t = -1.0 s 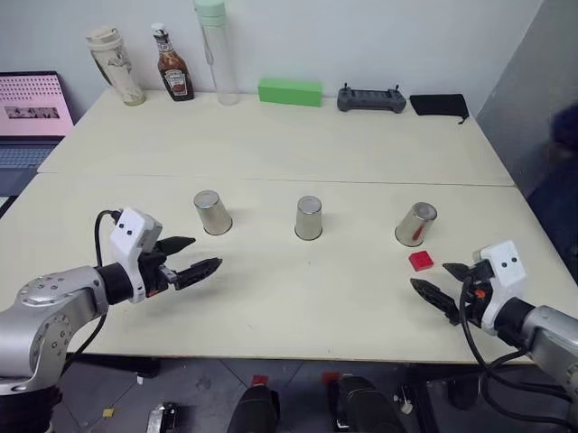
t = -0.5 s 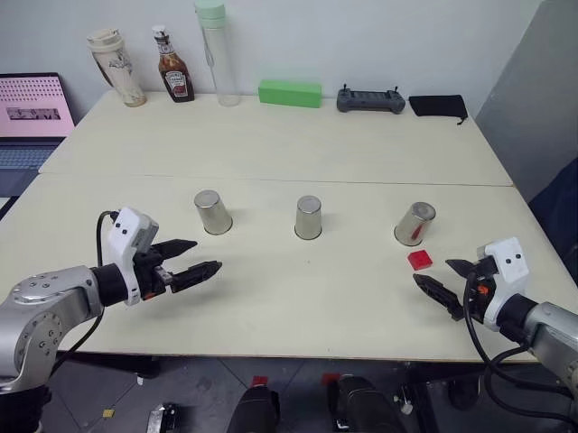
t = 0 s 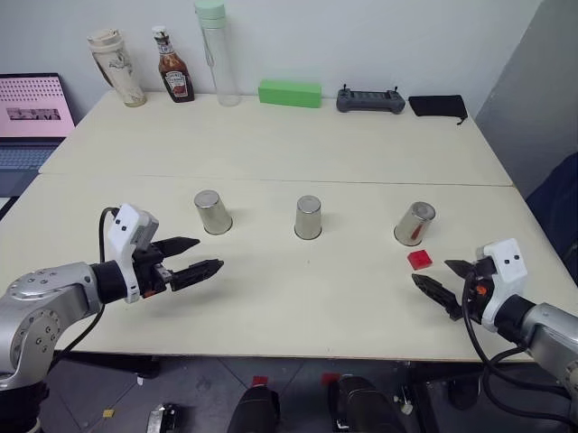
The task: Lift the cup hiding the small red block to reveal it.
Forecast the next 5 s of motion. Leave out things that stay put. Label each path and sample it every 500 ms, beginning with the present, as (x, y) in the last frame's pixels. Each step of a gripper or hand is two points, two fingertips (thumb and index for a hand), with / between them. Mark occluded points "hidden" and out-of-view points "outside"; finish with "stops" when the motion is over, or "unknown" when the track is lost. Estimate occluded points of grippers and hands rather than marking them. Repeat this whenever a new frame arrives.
steel cup: (415, 224) (415, 224) (425, 246) (423, 241) (418, 223) (309, 211) (307, 213) (315, 212) (315, 212) (315, 208) (309, 193)
steel cup: (308, 217) (308, 217) (308, 217) (308, 217) (308, 217) (424, 220) (406, 217) (415, 217) stops
small red block: (420, 260) (420, 260) hidden hidden hidden hidden hidden hidden hidden hidden (316, 219)
left gripper: (201, 241)/(224, 262) (201, 239)/(225, 261) (206, 240)/(229, 262) (206, 241)/(228, 263) (204, 242)/(227, 263) (203, 241)/(226, 262) (207, 240)/(229, 264) (238, 225)/(265, 249) (291, 200)/(317, 219) (302, 195)/(335, 207) (294, 186)/(325, 190)
right gripper: (444, 262)/(412, 275) (441, 257)/(407, 270) (439, 256)/(407, 268) (439, 255)/(406, 266) (438, 253)/(405, 264) (437, 253)/(404, 265) (416, 251)/(387, 271) (377, 231)/(351, 258) (387, 238)/(358, 268) (402, 241)/(370, 270) (410, 236)/(377, 263)
hand on the left: outside (453, 191)/(414, 182) (449, 242)/(411, 245) (443, 245)/(405, 251) (435, 228)/(399, 234) (317, 226)/(294, 221) (316, 227)/(293, 225) (454, 141)/(454, 152) outside outside outside
hand on the right: outside outside outside outside (295, 198)/(294, 222) (409, 205)/(410, 226) (390, 201)/(390, 219) outside outside outside outside

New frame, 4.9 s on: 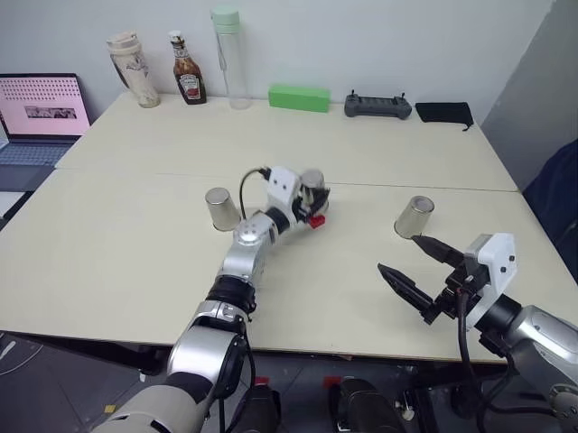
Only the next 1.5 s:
steel cup: (313, 191) (289, 199) (281, 201) (275, 202)
left gripper: (299, 185)/(330, 189) (275, 192)/(304, 193) (265, 193)/(294, 193) (222, 244)/(245, 271)
right gripper: (411, 237)/(377, 264) (408, 233)/(375, 258) (409, 234)/(376, 258) (401, 244)/(372, 268)

